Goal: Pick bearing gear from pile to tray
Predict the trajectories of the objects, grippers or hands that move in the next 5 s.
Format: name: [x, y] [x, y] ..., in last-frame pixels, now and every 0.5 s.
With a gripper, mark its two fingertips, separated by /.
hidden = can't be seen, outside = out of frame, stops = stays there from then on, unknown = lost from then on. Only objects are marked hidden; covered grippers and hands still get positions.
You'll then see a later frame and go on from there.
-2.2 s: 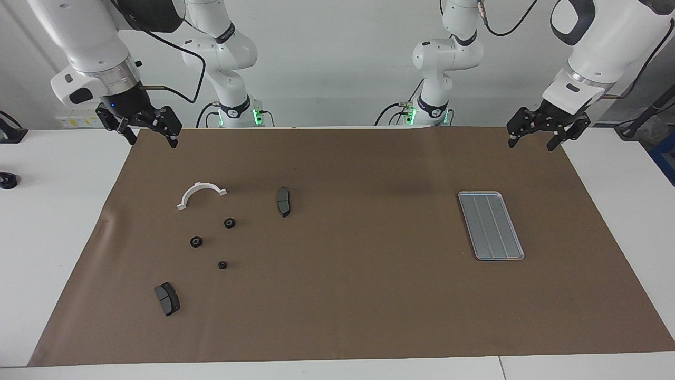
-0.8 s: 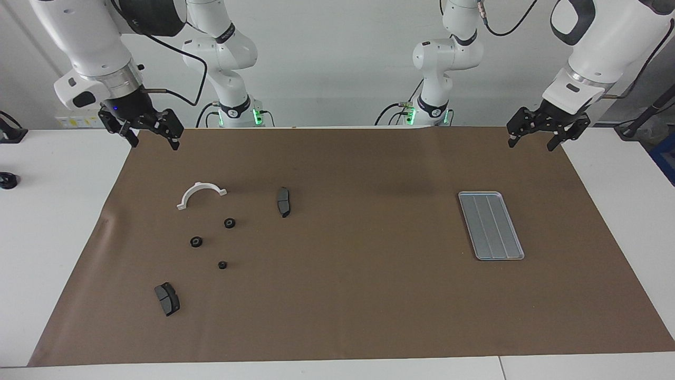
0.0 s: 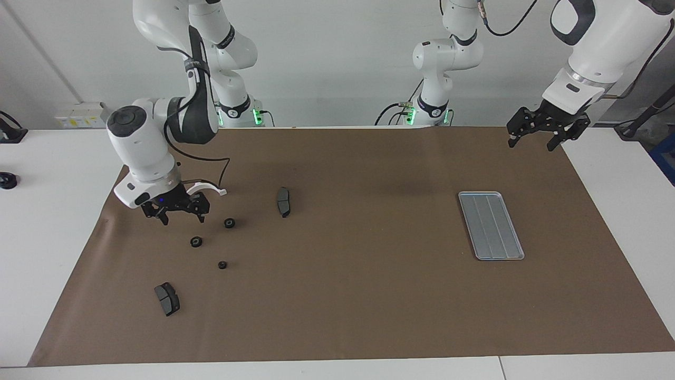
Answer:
black bearing gear: [196, 242] [196, 242] [196, 242] [196, 242] [197, 242] [234, 234] [301, 237] [339, 244] [346, 249] stops
robot's left gripper: [514, 144]/[550, 147] [514, 144]/[550, 147] [514, 144]/[550, 147] [514, 144]/[550, 147] [514, 144]/[550, 147] [514, 144]/[550, 147] [514, 144]/[550, 147] [514, 144]/[550, 147] [512, 143]/[548, 146] [481, 149]/[519, 154] [404, 190]/[438, 196]
robot's right gripper: [167, 223]/[201, 221] [175, 239]/[207, 236] [181, 244]/[205, 242] [187, 245]/[204, 243] [190, 245]/[202, 244] [229, 237]/[241, 237] [300, 237]/[312, 237] [337, 249]/[348, 250] [331, 245]/[358, 247] [253, 224]/[286, 225] [208, 235]/[238, 226]

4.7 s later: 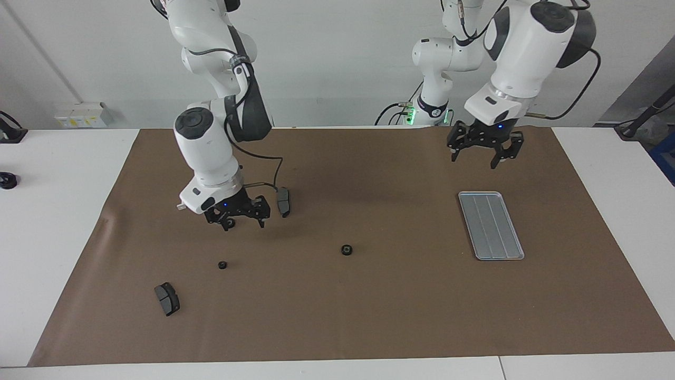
black bearing gear: [346, 250] [346, 250] [346, 250] [346, 250] [346, 250] [346, 250] [346, 250] [346, 250] [346, 250] [357, 246] [387, 239]
black bearing gear: [229, 223] [229, 223] [229, 223] [229, 223] [229, 223] [229, 223] [229, 223] [234, 223] [236, 223] [241, 223] [262, 228]
robot's left gripper: [456, 159]/[492, 166] [388, 202]/[420, 208] [356, 232]/[387, 235] [346, 241]/[376, 244] [341, 243]/[371, 247] [338, 242]/[367, 247] [333, 244]/[361, 249] [335, 246]/[359, 250] [338, 247]/[355, 250] [346, 248]/[357, 249] [392, 238]/[403, 239]
robot's right gripper: [228, 229]/[261, 226] [208, 233]/[237, 223] [213, 227]/[241, 218] [220, 224]/[237, 219] [224, 222]/[233, 219] [225, 222]/[234, 220] [224, 221]/[234, 220] [234, 220]/[243, 219] [234, 220]/[243, 220] [235, 220]/[244, 219] [264, 218]/[273, 217]

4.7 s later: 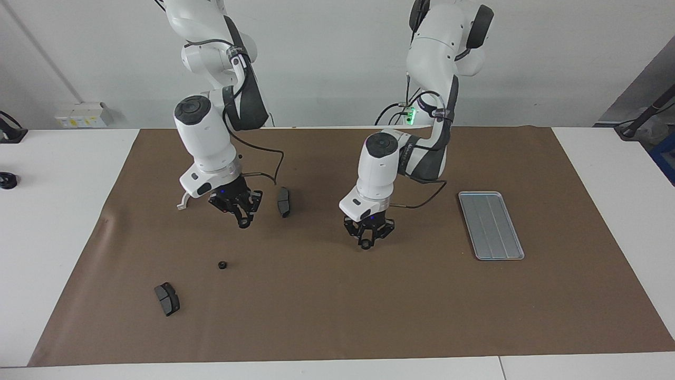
black bearing gear: [365, 244] [408, 234] [451, 224] [493, 214] stops
black bearing gear: [244, 223] [280, 234] [316, 245] [352, 256] [353, 257] [353, 257] [353, 257] [353, 257] [353, 257] [353, 257] [360, 255]
small black bearing gear: [223, 265] [223, 265] [223, 265] [223, 265] [223, 265] [223, 265] [223, 265] [223, 265] [223, 265] [224, 261] [237, 246]
robot's left gripper: [359, 243]/[370, 244] [442, 231]/[454, 232] [490, 220]/[501, 219] [493, 214]/[503, 212] [488, 214]/[510, 211] [459, 222]/[490, 222] [398, 239]/[429, 243] [367, 257]/[397, 260] [354, 261]/[382, 263] [340, 258]/[366, 260] [344, 259]/[363, 260]
robot's right gripper: [241, 219]/[250, 219] [299, 218]/[309, 218] [352, 241]/[361, 241] [350, 249]/[369, 249] [277, 244]/[310, 246] [205, 258]/[239, 251] [204, 271]/[235, 260] [214, 267]/[231, 261] [217, 265]/[225, 263] [218, 262]/[226, 260] [229, 244]/[237, 244]

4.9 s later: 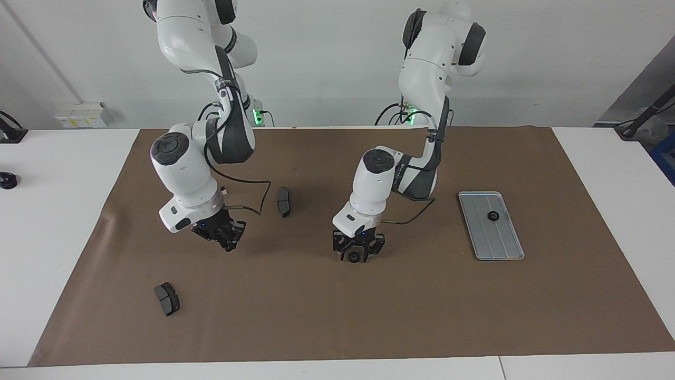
black bearing gear: [353, 257] [383, 249] [412, 242] [458, 231] [499, 234] [503, 244] stops
small black bearing gear: [229, 247] [263, 242] [297, 237] [339, 234] [359, 251] stops
robot's left gripper: [342, 258]/[364, 260] [351, 256]/[362, 257] [384, 248]/[395, 248] [456, 231]/[467, 230] [497, 237]/[507, 235] [499, 248]/[517, 245] [488, 242]/[518, 239] [420, 235]/[452, 237] [365, 245]/[396, 246] [353, 251]/[383, 253] [346, 249]/[373, 250]
robot's right gripper: [225, 246]/[233, 246] [252, 238]/[260, 238] [271, 235]/[278, 236] [338, 233]/[345, 233] [356, 246]/[368, 246] [308, 239]/[339, 242] [217, 224]/[252, 226] [153, 192]/[188, 194] [130, 155]/[166, 157] [147, 144]/[184, 144] [147, 143]/[184, 143]

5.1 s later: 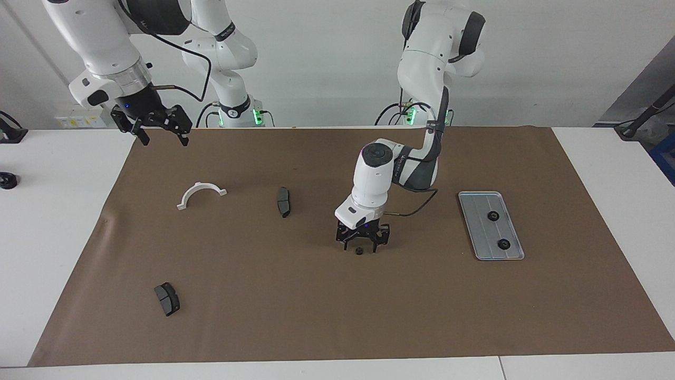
small black bearing gear: [359, 251] [359, 251] [361, 250] [378, 245] [434, 223] [471, 214] [481, 218] stops
robot's left gripper: [346, 248]/[373, 250] [349, 251]/[371, 253] [358, 253]/[365, 253] [371, 247]/[379, 247] [431, 224]/[438, 224] [475, 217]/[482, 216] [479, 219]/[488, 219] [477, 216]/[506, 216] [502, 194]/[537, 195] [523, 161]/[561, 162] [526, 158]/[563, 160]

